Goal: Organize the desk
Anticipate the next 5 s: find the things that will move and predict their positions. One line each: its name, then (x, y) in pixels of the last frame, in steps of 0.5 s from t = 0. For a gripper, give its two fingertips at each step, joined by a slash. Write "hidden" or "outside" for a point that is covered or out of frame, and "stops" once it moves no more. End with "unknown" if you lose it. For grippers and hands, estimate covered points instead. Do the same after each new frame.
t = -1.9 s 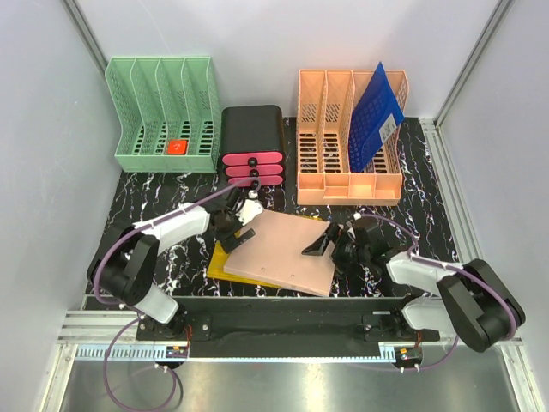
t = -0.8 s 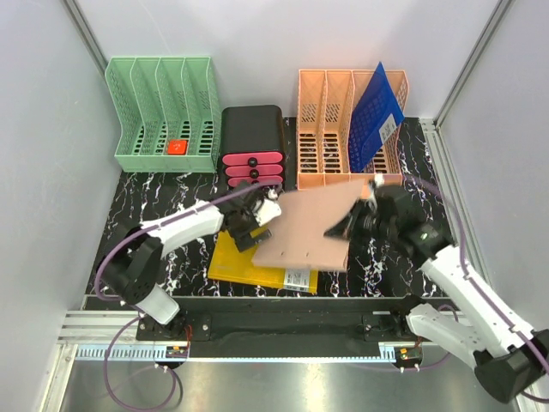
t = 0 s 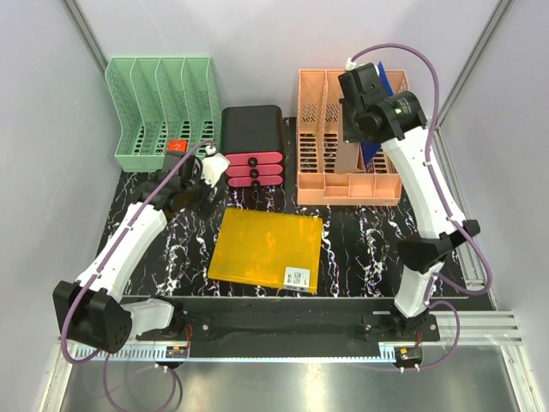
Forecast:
pale pink folder: (347, 134) (343, 129) (344, 128) (345, 128) (346, 128) (346, 128) (346, 127) (345, 117) stops
robot's left gripper: (189, 188)/(213, 208) (188, 198)/(212, 217) (189, 199)/(212, 218) (189, 200)/(212, 219) (191, 201)/(214, 220) (192, 202)/(215, 220) (192, 203)/(215, 222) (191, 203)/(215, 221) (191, 205)/(214, 223) (187, 211)/(209, 230) (178, 227)/(198, 247)
robot's right gripper: (355, 135)/(355, 135) (348, 128)/(348, 128) (352, 131)/(352, 131) (333, 127)/(360, 130) (355, 120)/(388, 124) (341, 171)/(368, 173) (345, 150)/(359, 151) (355, 137)/(360, 138) (343, 130)/(354, 132) (347, 138)/(377, 144) (326, 244)/(348, 256)

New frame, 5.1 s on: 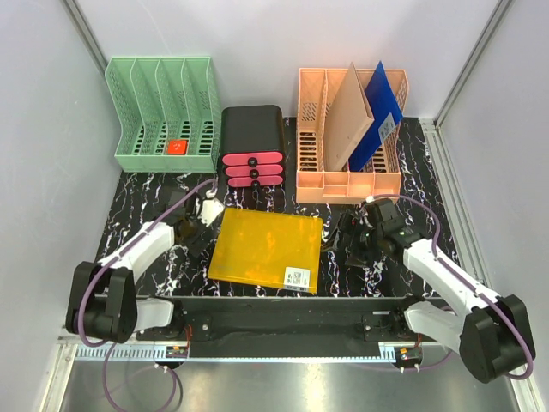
yellow folder: (267, 250) (267, 250) (266, 250) (262, 249) (261, 249) (250, 249) (242, 250) stops
robot's left gripper: (178, 228)/(198, 247) (183, 227)/(202, 247) (189, 219)/(207, 240) (194, 215)/(212, 236) (195, 215)/(212, 237) (192, 212)/(206, 235) (196, 217)/(209, 242) (185, 213)/(205, 234) (160, 230)/(182, 248) (161, 228)/(182, 245) (169, 225)/(189, 245)
robot's right gripper: (323, 249)/(345, 261) (311, 250)/(331, 262) (299, 242)/(318, 254) (296, 241)/(315, 253) (297, 241)/(316, 253) (288, 238)/(305, 250) (277, 238)/(291, 252) (276, 241)/(290, 255) (278, 243)/(292, 257) (281, 245)/(295, 259) (276, 243)/(288, 257)

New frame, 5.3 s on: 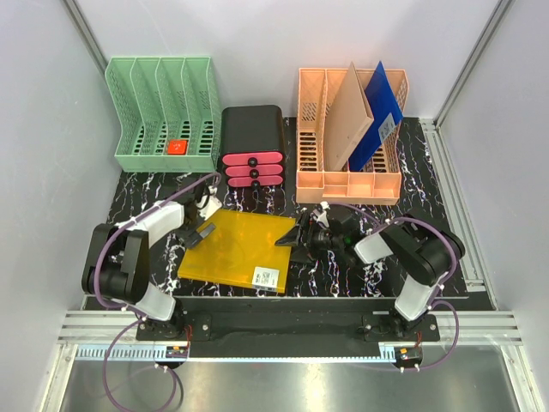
yellow folder: (238, 251) (241, 242) (247, 238) (263, 209) (290, 151) (325, 125) (329, 125) (325, 125) (325, 125) (328, 125) (330, 124)
robot's left gripper: (170, 225)/(189, 245) (175, 224)/(192, 245) (183, 225)/(201, 246) (203, 230)/(220, 250) (162, 171)/(192, 185) (168, 198)/(195, 210) (171, 202)/(198, 215) (173, 207)/(199, 219) (173, 209)/(199, 221) (175, 211)/(201, 222) (178, 211)/(203, 222)
robot's right gripper: (276, 243)/(287, 256) (263, 224)/(268, 235) (263, 232)/(268, 236) (277, 225)/(277, 225) (312, 134)/(312, 134) (337, 127)/(337, 127) (345, 120)/(345, 120) (331, 125)/(331, 125) (321, 122)/(335, 123) (322, 116)/(352, 119) (342, 149)/(373, 152)

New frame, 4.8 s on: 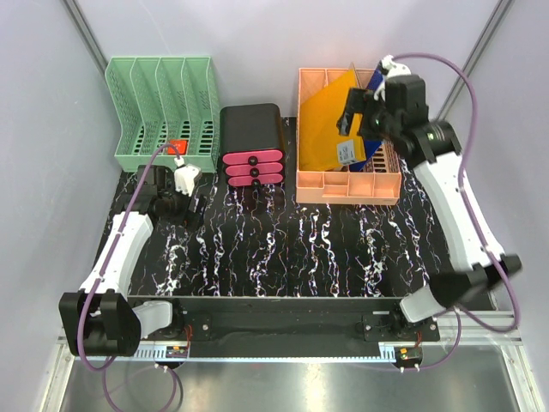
yellow folder: (330, 124) (330, 124) (330, 124) (327, 118) (322, 115) (314, 116) stops
robot's right gripper: (339, 124)/(371, 127) (339, 166)/(368, 169) (343, 149)/(356, 150) (348, 132)/(349, 132) (342, 128)/(342, 128) (318, 112)/(324, 113) (314, 130)/(344, 130) (361, 144)/(396, 149) (352, 184)/(383, 189) (338, 209)/(366, 214) (338, 201)/(364, 206)

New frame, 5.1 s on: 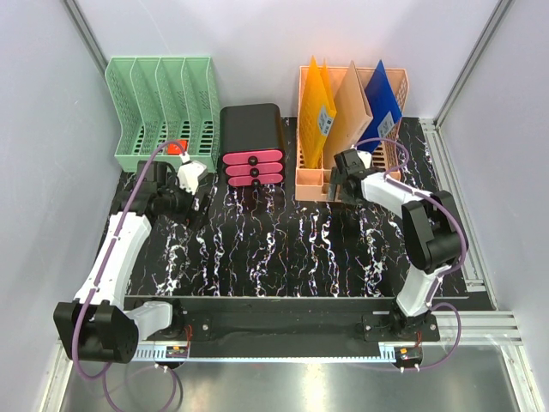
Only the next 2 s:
pale pink folder: (347, 118) (347, 110) stops
yellow folder: (317, 113) (318, 105) stops
peach file organizer: (350, 135) (350, 127) stops
blue folder: (373, 116) (375, 108) stops
robot's right gripper: (337, 199)/(363, 203) (342, 189)/(368, 193) (353, 179)/(379, 186) (354, 180)/(381, 187) (342, 185)/(371, 188)

